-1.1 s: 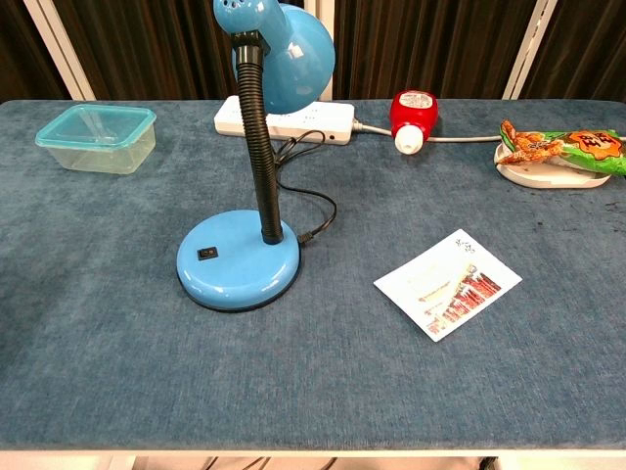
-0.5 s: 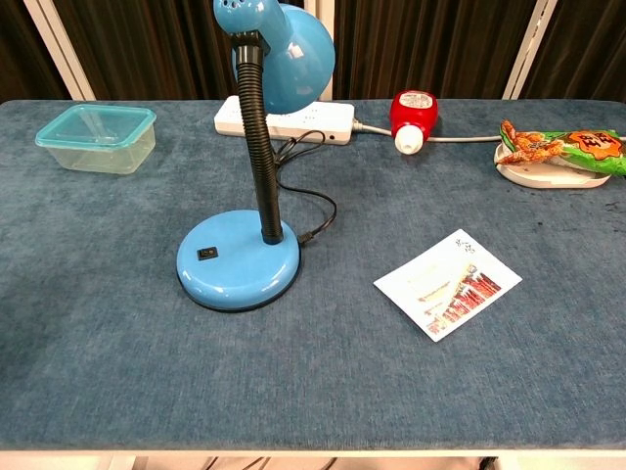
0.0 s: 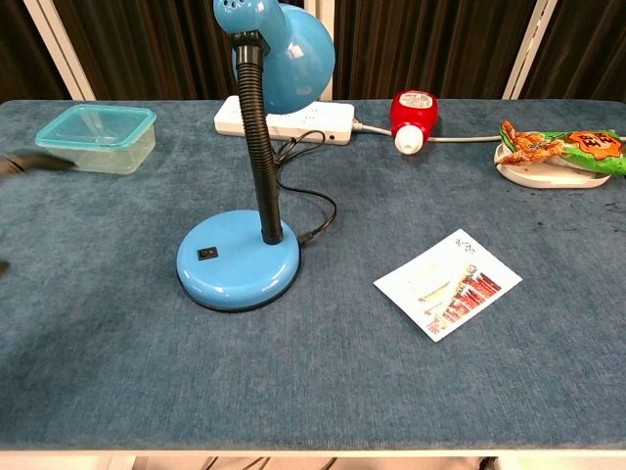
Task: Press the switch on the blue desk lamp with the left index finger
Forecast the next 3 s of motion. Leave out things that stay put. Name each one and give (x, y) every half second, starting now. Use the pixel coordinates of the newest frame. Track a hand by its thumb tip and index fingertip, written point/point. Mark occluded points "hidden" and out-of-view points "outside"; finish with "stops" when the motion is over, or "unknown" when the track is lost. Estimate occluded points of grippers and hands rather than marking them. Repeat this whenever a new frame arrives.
five-fingered robot hand: (6, 265)/(74, 165) (102, 316)/(165, 240) (135, 313)/(197, 244) (141, 317)/(206, 251) (142, 319)/(209, 253) (126, 298)/(186, 230) (67, 217)/(110, 132)

